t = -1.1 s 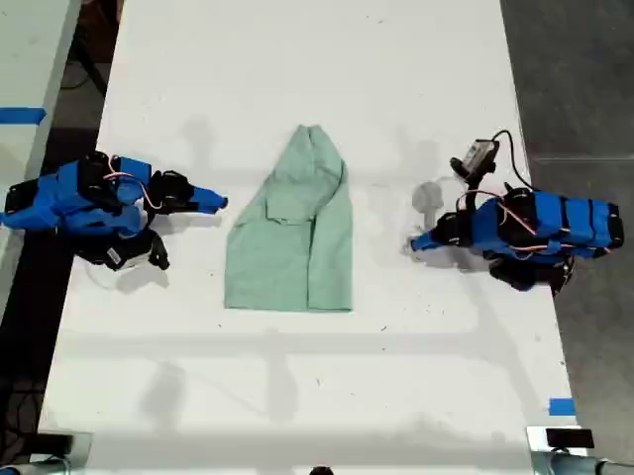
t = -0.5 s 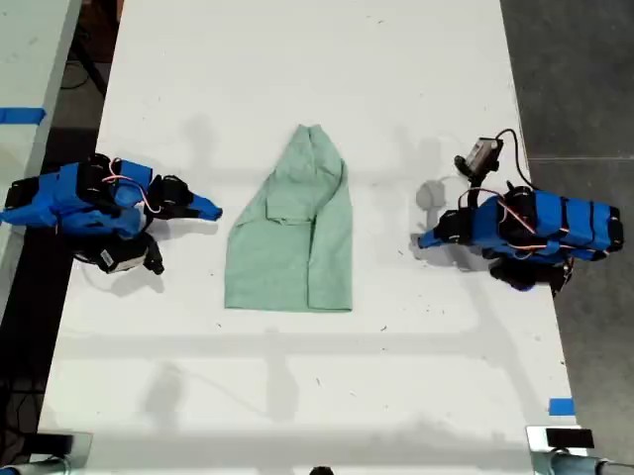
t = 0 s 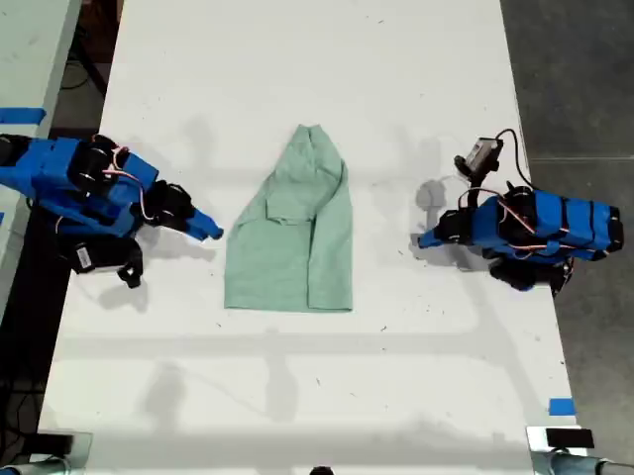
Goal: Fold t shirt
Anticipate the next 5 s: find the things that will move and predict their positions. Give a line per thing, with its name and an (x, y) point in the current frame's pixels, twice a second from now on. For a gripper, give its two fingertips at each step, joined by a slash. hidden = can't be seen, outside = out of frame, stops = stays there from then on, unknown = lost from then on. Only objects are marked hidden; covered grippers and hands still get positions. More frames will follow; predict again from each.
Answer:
robot's left gripper: (214, 238)/(218, 237) (231, 262)/(248, 262) (235, 268)/(245, 268) (237, 261)/(238, 261) (293, 265)/(294, 265) (313, 262)/(320, 263) (250, 191)/(250, 191) (222, 209)/(222, 209) stops

